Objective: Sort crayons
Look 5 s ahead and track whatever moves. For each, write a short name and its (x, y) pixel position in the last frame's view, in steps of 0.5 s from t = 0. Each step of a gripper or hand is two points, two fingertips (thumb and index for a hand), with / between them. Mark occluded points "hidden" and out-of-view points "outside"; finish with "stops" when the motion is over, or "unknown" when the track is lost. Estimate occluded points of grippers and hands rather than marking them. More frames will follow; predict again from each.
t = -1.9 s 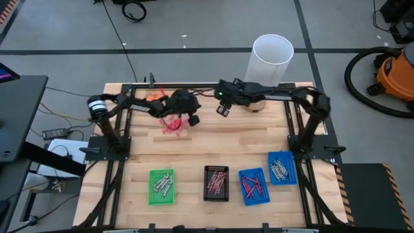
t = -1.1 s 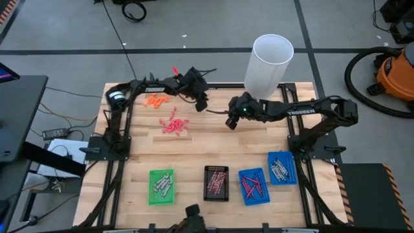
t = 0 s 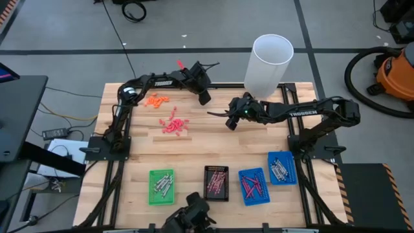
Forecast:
gray crayon: hidden hidden hidden hidden hidden hidden hidden (204, 96) (197, 105) stops
human hand: outside outside (169, 220)/(172, 208) (170, 219)/(173, 208) (171, 218)/(175, 206) (172, 217)/(177, 205) (171, 219)/(174, 207) (169, 226)/(173, 216) (175, 232)/(180, 224) (170, 232)/(177, 226) (169, 232)/(176, 226)
robot's left gripper: (206, 91)/(209, 95) (205, 93)/(207, 97) (204, 90)/(205, 95) (204, 90)/(204, 96) (202, 85)/(202, 91) (205, 87)/(205, 92) (203, 88)/(203, 93) (198, 99)/(198, 104) (196, 103)/(195, 108) (193, 106)/(193, 112) (193, 107)/(193, 111)

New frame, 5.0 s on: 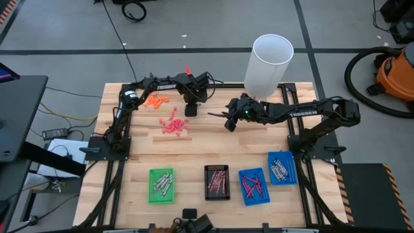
gray crayon: (195, 104) (196, 106) (203, 101) (220, 115) (230, 118) (237, 120) (244, 123) (251, 126) (256, 136) (262, 146) hidden
robot's left gripper: (193, 107)/(193, 111) (193, 109)/(193, 109) (199, 102)/(199, 102) (222, 113)/(222, 113) (227, 119)/(227, 120) (243, 118)/(243, 119) (250, 123)/(250, 124) (250, 123)/(250, 124) (243, 121)/(241, 129) (227, 129)/(226, 136) (219, 130)/(218, 136)
robot's right gripper: (222, 112)/(226, 107) (229, 121)/(232, 115) (223, 113)/(226, 106) (221, 106)/(224, 99) (236, 124)/(238, 117) (241, 128)/(244, 121) (242, 130)/(244, 123) (244, 125)/(244, 123) (244, 129)/(244, 127) (255, 150)/(255, 149) (274, 165)/(275, 164)

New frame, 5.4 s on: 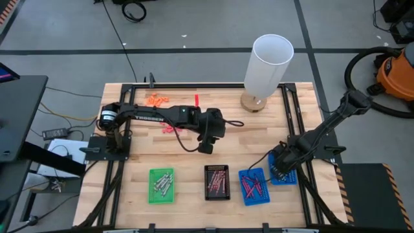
robot's left gripper: (220, 131)/(219, 138) (215, 132)/(214, 139) (216, 130)/(214, 137) (199, 128)/(199, 135) (179, 121)/(180, 127) (169, 120)/(170, 126) (166, 121)/(167, 127) (165, 123)/(166, 129) (165, 122)/(166, 129) stops
robot's right gripper: (283, 173)/(284, 172) (284, 175)/(286, 173) (269, 154)/(270, 152) (265, 132)/(266, 130) (272, 118)/(273, 117) (281, 106)/(281, 105) (286, 99)/(287, 98) (288, 98)/(289, 97) (277, 108)/(277, 107) (272, 108)/(272, 108) (268, 106)/(268, 106)

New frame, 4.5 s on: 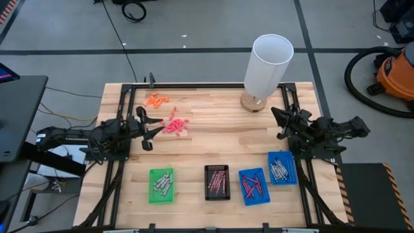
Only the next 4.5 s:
human hand: outside outside outside outside outside (1, 214)/(6, 218) (3, 203)/(12, 207) (8, 196)/(16, 202) stops
robot's right gripper: (272, 108)/(272, 108) (268, 106)/(268, 106) (264, 110)/(264, 110) stops

